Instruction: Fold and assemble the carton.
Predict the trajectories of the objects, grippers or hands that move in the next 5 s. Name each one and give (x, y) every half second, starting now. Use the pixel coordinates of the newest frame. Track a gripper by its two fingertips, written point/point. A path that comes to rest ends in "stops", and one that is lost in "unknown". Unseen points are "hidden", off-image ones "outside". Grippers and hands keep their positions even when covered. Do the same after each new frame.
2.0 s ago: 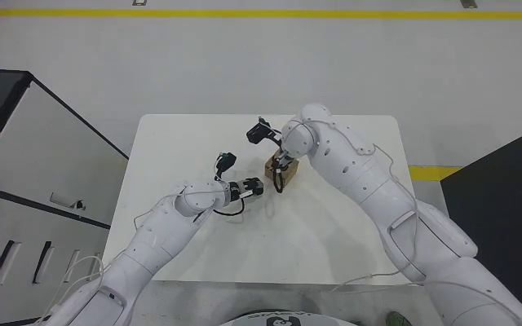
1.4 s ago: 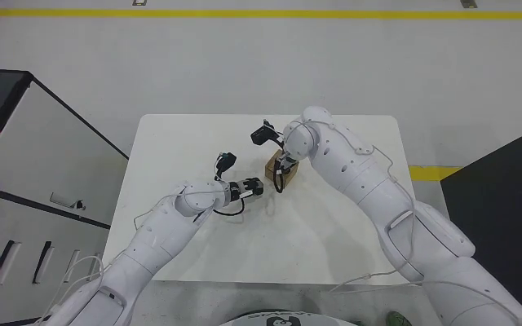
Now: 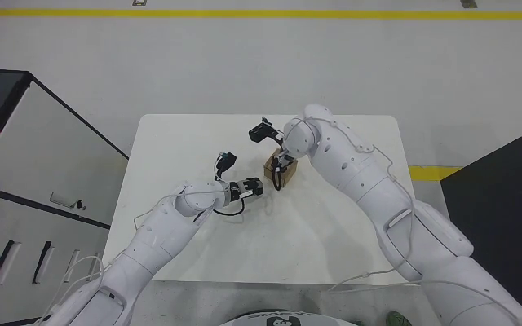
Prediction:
robot's left gripper: (263, 184)/(263, 184) (263, 184)/(263, 184) (263, 184)/(263, 184) (263, 184)/(263, 184) (263, 185)/(264, 184) (254, 186)/(279, 181) (255, 177)/(282, 187) (258, 169)/(285, 192) (254, 159)/(286, 185) (248, 159)/(282, 183) (254, 159)/(287, 184)
robot's right gripper: (277, 168)/(278, 168) (277, 168)/(277, 168) (276, 167)/(276, 166) (274, 163)/(275, 163) (286, 149)/(304, 142) (305, 143)/(317, 140) stops

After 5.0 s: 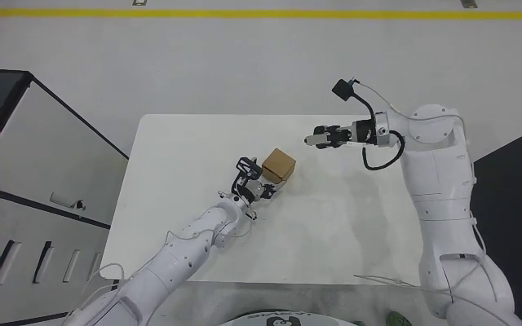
brown cardboard carton: (278, 168) (278, 168) (278, 168) (279, 166) (275, 166) (268, 177) (262, 176) (256, 178) (266, 184) (268, 185) (268, 179)
robot's left gripper: (254, 159)/(287, 184) (256, 159)/(289, 182) (258, 160)/(291, 182) (265, 160)/(290, 176) (266, 161)/(283, 177) (258, 169)/(271, 190) (251, 164)/(264, 187) (241, 163)/(253, 194) (254, 161)/(263, 202) (257, 165)/(266, 209) (257, 165)/(266, 209)

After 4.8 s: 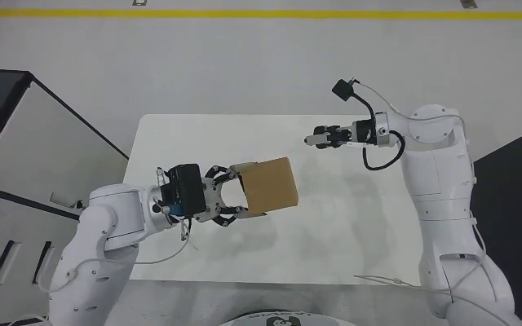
brown cardboard carton: (268, 186) (268, 168) (269, 158) (278, 156) (288, 132) (278, 127) (269, 121) (263, 123) (260, 133) (262, 135) (257, 127)
robot's left gripper: (257, 165)/(266, 209) (257, 147)/(266, 198) (256, 131)/(266, 189) (271, 132)/(277, 185) (275, 113)/(278, 160) (277, 112)/(274, 148) (260, 126)/(256, 145) (252, 128)/(251, 133) (252, 142)/(250, 137) (254, 152)/(253, 135) (255, 149)/(252, 133)

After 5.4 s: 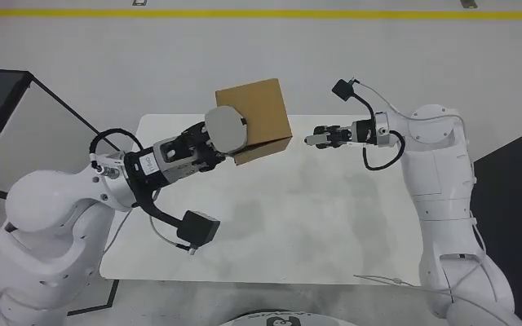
brown cardboard carton: (254, 121) (251, 121) (243, 121) (236, 117) (229, 112) (228, 109) (232, 114) (239, 123) (247, 132) (249, 134) (254, 136)
robot's left gripper: (245, 123)/(247, 141) (239, 115)/(248, 147) (227, 107)/(241, 148) (214, 97)/(237, 142) (214, 97)/(238, 143) (211, 95)/(233, 142) (215, 102)/(228, 148) (221, 108)/(232, 146) (237, 122)/(234, 148) (245, 131)/(240, 150) (250, 133)/(237, 140)

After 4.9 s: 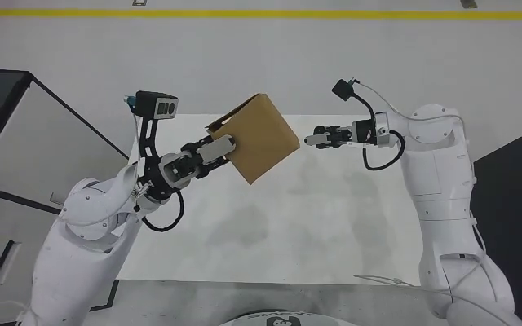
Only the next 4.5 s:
brown cardboard carton: (254, 137) (256, 132) (253, 126) (263, 143) (263, 141) (258, 145) (250, 154) (243, 163) (243, 154) (247, 133)
robot's left gripper: (250, 133)/(237, 140) (257, 137)/(234, 129) (256, 136)/(226, 119) (266, 158)/(235, 132) (266, 158)/(231, 121) (271, 181)/(236, 141) (264, 176)/(225, 139) (256, 186)/(212, 147) (262, 172)/(217, 137) (262, 152)/(217, 117)

